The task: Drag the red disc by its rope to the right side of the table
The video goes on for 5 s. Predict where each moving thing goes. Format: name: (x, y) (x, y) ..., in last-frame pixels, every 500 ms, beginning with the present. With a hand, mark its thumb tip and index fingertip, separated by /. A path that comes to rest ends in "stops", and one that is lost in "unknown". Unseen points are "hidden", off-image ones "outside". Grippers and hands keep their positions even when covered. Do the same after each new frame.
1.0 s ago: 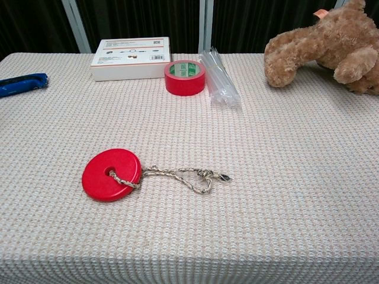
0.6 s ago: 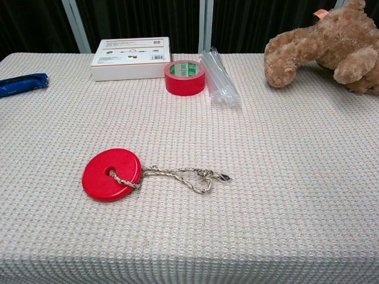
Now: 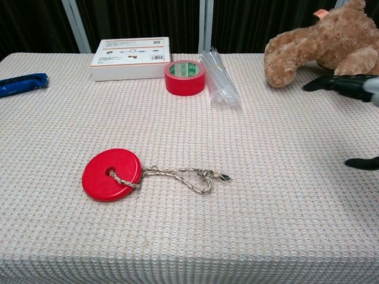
red disc: (111, 175) (111, 175) (111, 175) (111, 175) (111, 175) (112, 175) (113, 175) (130, 173) (219, 160) (310, 150) (336, 149)
braided beige rope: (176, 177) (176, 177) (176, 177) (176, 178) (176, 178) (176, 174) (178, 171) (197, 163) (297, 134) (358, 141) (368, 136)
five-fingered robot hand: (346, 163)/(304, 88) (232, 177)/(190, 114) (206, 196)/(169, 150) (201, 197)/(175, 168) (201, 189)/(190, 177) (201, 177)/(197, 172) (203, 170)/(200, 167) (220, 160)/(218, 156) (322, 121)/(320, 117) outside outside

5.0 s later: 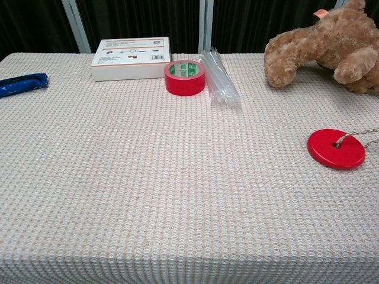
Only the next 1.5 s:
braided beige rope: (368, 136) (370, 135) (367, 112) (365, 122)
five-fingered robot hand: outside outside (359, 76)/(357, 72) (378, 83)/(354, 34)

